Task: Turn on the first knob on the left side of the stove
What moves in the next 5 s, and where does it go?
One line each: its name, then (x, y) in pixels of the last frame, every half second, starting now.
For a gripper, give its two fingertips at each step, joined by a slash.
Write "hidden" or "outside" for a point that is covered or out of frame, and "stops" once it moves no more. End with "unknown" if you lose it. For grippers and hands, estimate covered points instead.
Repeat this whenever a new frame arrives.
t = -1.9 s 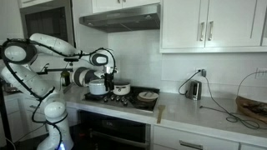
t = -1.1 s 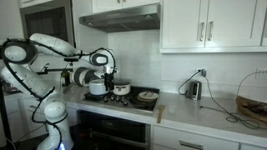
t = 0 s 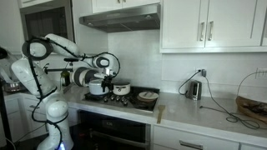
gripper: (110, 94)/(104, 92) (112, 95)/(105, 93) (111, 96)/(104, 94) (110, 96)/(103, 94) (109, 97)/(102, 95) (109, 98)/(101, 96) (108, 98)/(102, 97) (106, 98)/(103, 98) stops

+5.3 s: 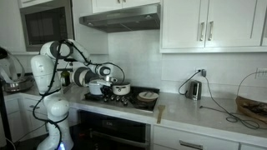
gripper: (106, 98)/(105, 98) (106, 98)/(105, 98) (107, 98)/(105, 98) (107, 98)/(105, 98) (107, 98)/(105, 98) (107, 98)/(105, 98) (108, 100)/(103, 99) (109, 96)/(101, 94) (108, 92)/(100, 90) (107, 88)/(99, 86) (106, 84)/(98, 82)

